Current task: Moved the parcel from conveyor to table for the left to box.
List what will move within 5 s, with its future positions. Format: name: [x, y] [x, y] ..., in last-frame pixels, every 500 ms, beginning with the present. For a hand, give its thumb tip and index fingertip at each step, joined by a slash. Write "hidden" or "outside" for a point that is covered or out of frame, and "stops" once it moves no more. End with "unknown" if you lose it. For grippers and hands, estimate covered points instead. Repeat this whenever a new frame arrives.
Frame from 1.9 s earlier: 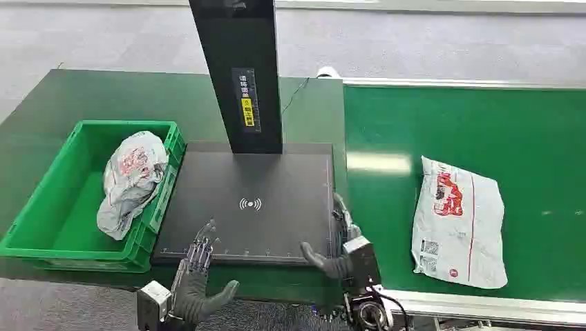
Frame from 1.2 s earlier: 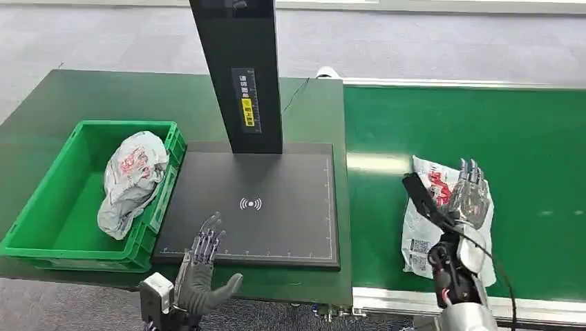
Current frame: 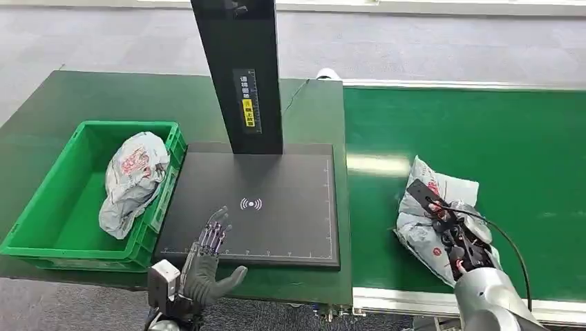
white parcel with red print: [445, 223] [438, 205] [451, 181] [374, 176] [307, 168] [297, 167] [284, 202] [278, 216] stops
left robot hand: [244, 268]/[226, 208] [242, 272]/[223, 210] [242, 273]/[221, 213] [244, 272]/[224, 213] [244, 272]/[224, 213] [244, 272]/[224, 213] [245, 272]/[224, 212] [245, 271]/[224, 211] [224, 269]/[197, 214] [219, 269]/[188, 215] [251, 253]/[224, 190]
right robot hand: [435, 225]/[455, 203] [436, 203]/[456, 184] [457, 180]/[472, 159] [382, 173]/[399, 157] [325, 167]/[346, 151] [316, 168]/[339, 149] [284, 188]/[298, 148] [272, 206]/[288, 155] [320, 200]/[363, 143] [345, 205]/[405, 142] [352, 215]/[410, 154]

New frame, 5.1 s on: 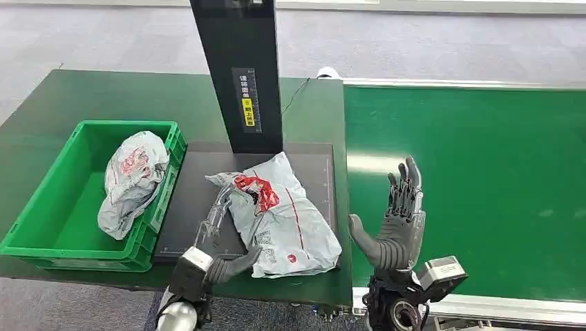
white parcel with red print: [278, 218] [278, 218] [276, 218] [274, 218] [265, 221] [226, 213] [163, 187] [94, 146] [38, 114] [97, 163] [127, 162]
crumpled white parcel: [132, 183] [132, 183] [132, 183] [132, 183] [132, 183] [132, 183] [132, 183] hidden [115, 196] stops
flat white parcel with red line: hidden hidden hidden hidden hidden hidden hidden [585, 135] [584, 165] [582, 173] [580, 178]
left robot hand: [259, 249]/[233, 184] [277, 223]/[259, 165] [272, 229]/[256, 175] [266, 234]/[254, 186] [248, 217]/[246, 197] [202, 194]/[206, 182] [116, 155]/[137, 156] [5, 114]/[27, 114] outside [46, 132]/[59, 132] [96, 135]/[99, 130]
right robot hand: [353, 217]/[410, 157] [356, 218]/[411, 160] [357, 219]/[410, 162] [357, 220]/[409, 164] [359, 222]/[411, 166] [363, 223]/[414, 168] [365, 224]/[418, 171] [371, 225]/[421, 175] [373, 223]/[423, 175] [368, 226]/[418, 178] [360, 225]/[407, 176]

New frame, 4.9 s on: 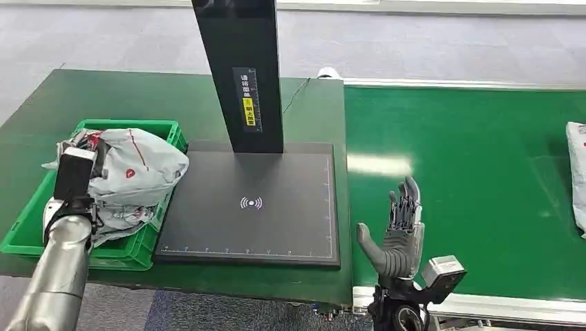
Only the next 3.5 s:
white parcel with red print: [126, 167] [130, 141] [134, 152] [132, 159] stops
flat white parcel with red line: [580, 177] [578, 179] [576, 181] [573, 182] [570, 183] [567, 183] [564, 183] [560, 183]
left robot hand: [94, 139]/[99, 135] [104, 118]/[99, 109] [111, 135]/[93, 113] [96, 144]/[41, 112] [39, 180]/[9, 159] [22, 236]/[0, 224] [150, 268]/[119, 216] [220, 289]/[191, 222]
right robot hand: [361, 225]/[408, 176] [355, 223]/[402, 176] [354, 223]/[400, 176] [350, 225]/[396, 178] [349, 226]/[395, 179] [349, 227]/[394, 180] [346, 230]/[389, 183] [337, 234]/[376, 188]

